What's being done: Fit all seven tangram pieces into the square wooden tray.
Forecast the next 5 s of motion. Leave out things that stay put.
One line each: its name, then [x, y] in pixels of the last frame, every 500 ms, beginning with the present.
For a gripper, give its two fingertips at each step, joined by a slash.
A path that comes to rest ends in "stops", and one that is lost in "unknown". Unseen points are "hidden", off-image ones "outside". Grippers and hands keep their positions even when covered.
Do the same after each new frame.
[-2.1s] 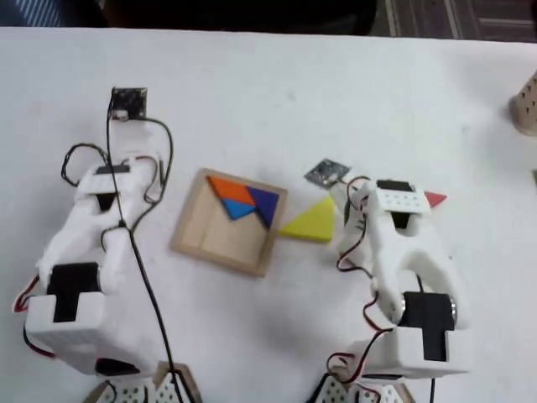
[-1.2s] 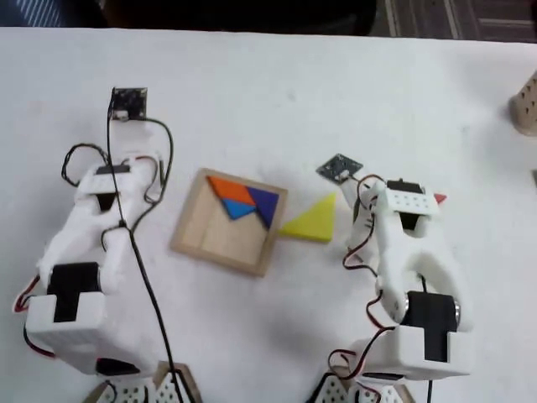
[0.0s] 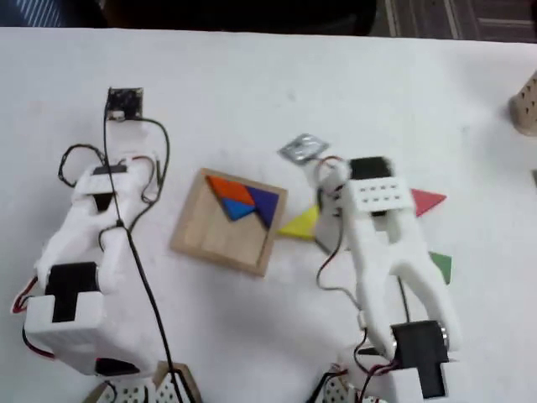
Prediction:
small brown triangle: hidden hidden hidden [255, 233] [255, 233] hidden hidden hidden hidden hidden [257, 251]
left gripper: [123, 195]/[115, 195] [107, 194]/[99, 196] stops
right gripper: [341, 242]/[358, 231] [280, 239]/[297, 231] [269, 237]/[290, 234] [275, 230]/[303, 227] [293, 233]/[319, 231] [280, 240]/[305, 235] [267, 247]/[290, 240] [257, 251]/[279, 243] [257, 249]/[279, 241] stops

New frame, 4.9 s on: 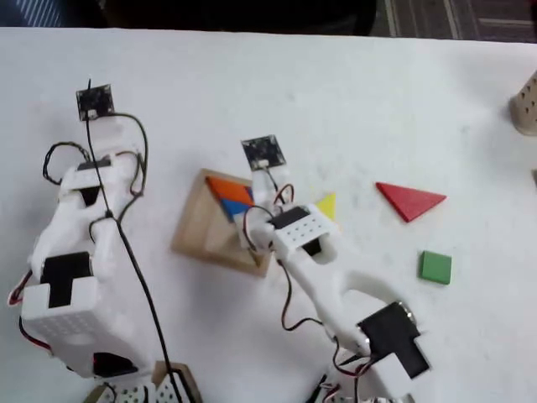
green square: [435, 267] [435, 267] [435, 267] hidden hidden hidden hidden [433, 267] [430, 266] [419, 263] [374, 253]
left gripper: [111, 194]/[102, 196] [111, 194]/[102, 196] [111, 194]/[103, 196] [115, 194]/[107, 196] [128, 200]/[120, 199] [144, 217]/[136, 215] stops
right gripper: [258, 246]/[280, 238] [280, 250]/[300, 243] [347, 253]/[371, 250] [393, 262]/[420, 265] [399, 261]/[429, 266] [406, 262]/[436, 269] [420, 264]/[450, 273] [418, 263]/[448, 271] [416, 263]/[446, 270] [405, 259]/[434, 266] [360, 252]/[389, 253]

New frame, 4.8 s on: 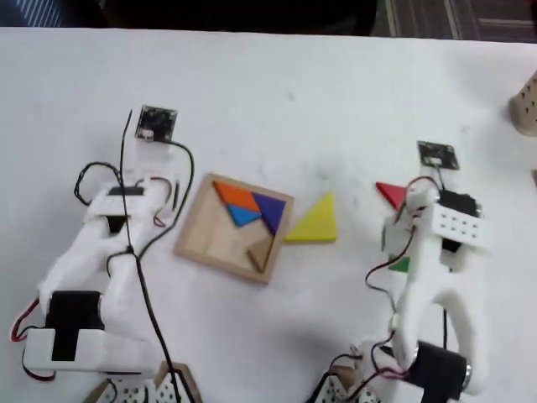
green square: [404, 259] [327, 244] [304, 236] [280, 228] [276, 225] [276, 224] [277, 224] [278, 224] [277, 224] [275, 226] hidden
left gripper: [144, 217]/[136, 215] [144, 216]/[136, 214] [144, 216]/[136, 214] [144, 216]/[136, 214] [144, 216]/[136, 214] [189, 220]/[180, 217] [245, 216]/[235, 211] [259, 215]/[249, 210] [262, 218]/[252, 213] [257, 217]/[247, 212] [260, 227]/[250, 222]
right gripper: [390, 255]/[420, 261] [314, 248]/[342, 240] [291, 242]/[318, 229] [267, 236]/[294, 219] [282, 220]/[309, 206] [348, 209]/[378, 207] [370, 196]/[401, 199] [369, 192]/[400, 195] [368, 191]/[399, 193] [366, 194]/[397, 196] [365, 196]/[395, 198]

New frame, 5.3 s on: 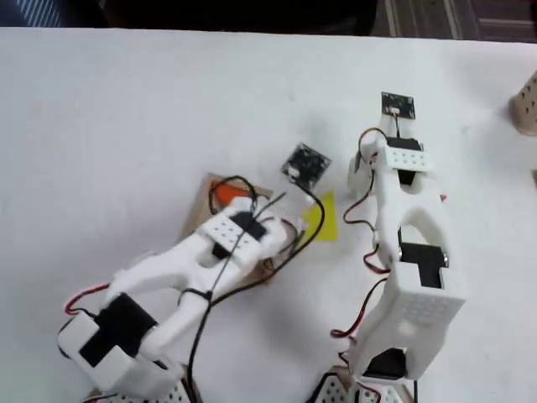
orange parallelogram: [236, 196] hidden hidden hidden [211, 212] stops
small brown triangle: [261, 254] [254, 255] [248, 256] [245, 256] [245, 256] [245, 256] [245, 257] [247, 259] stops
green square: hidden hidden hidden [227, 233] [227, 233] [227, 233] [228, 235] [229, 243] stops
large yellow triangle: [316, 223] [317, 224] [317, 224] [315, 226] [305, 238] [304, 240] stops
left gripper: [266, 239]/[257, 233] [253, 236]/[244, 230] [235, 233]/[226, 228] [191, 230]/[182, 227] [128, 209]/[120, 210] [124, 197]/[116, 198] [115, 194]/[107, 196] stops
right gripper: [365, 196]/[395, 198] [365, 196]/[395, 198] [365, 197]/[395, 198] [356, 201]/[385, 201] [311, 214]/[336, 206] [280, 229]/[304, 218] [248, 242]/[269, 227] [235, 246]/[254, 231] [240, 234]/[259, 219] [261, 213]/[281, 202] [249, 214]/[268, 202]

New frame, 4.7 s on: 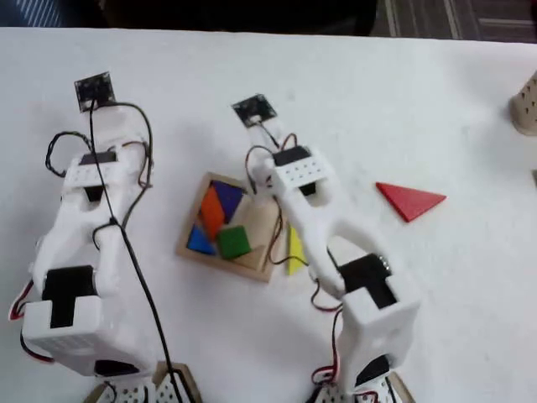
square wooden tray: [234, 228] [234, 228] [234, 228] [234, 228] [238, 223] [242, 218] stops
purple triangle: [228, 198] hidden [237, 200] hidden hidden [246, 202] [244, 202] [243, 202] [245, 203] [249, 204] [269, 207]
small brown triangle: [250, 259] [250, 259] [250, 259] [250, 259] [253, 253] [255, 249] stops
right gripper: [269, 205]/[289, 195] [235, 221]/[253, 207] [271, 200]/[291, 189] [231, 217]/[248, 203] [248, 212]/[264, 199] [261, 209]/[278, 196] [261, 212]/[278, 199] [260, 214]/[278, 201] [258, 213]/[276, 200] [255, 210]/[274, 197] [269, 209]/[289, 197]

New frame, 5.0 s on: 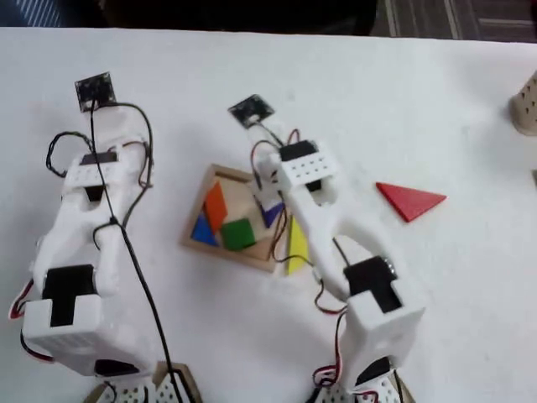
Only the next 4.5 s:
orange parallelogram: [216, 207] [216, 207] [216, 207] [216, 207] [216, 207] [216, 207] [216, 207] [227, 207] [233, 204] [233, 204]
green square: [238, 234] [238, 234] [238, 234] [238, 234] [238, 234] [238, 234] [238, 234] [251, 231] [257, 230] [258, 229]
right gripper: [269, 209]/[289, 197] [263, 222]/[282, 208] [265, 224]/[283, 211] [266, 226]/[284, 214] [278, 215]/[297, 203] [253, 208]/[271, 196] [230, 216]/[246, 202] [242, 214]/[258, 199] [257, 208]/[275, 195] [253, 220]/[270, 206]

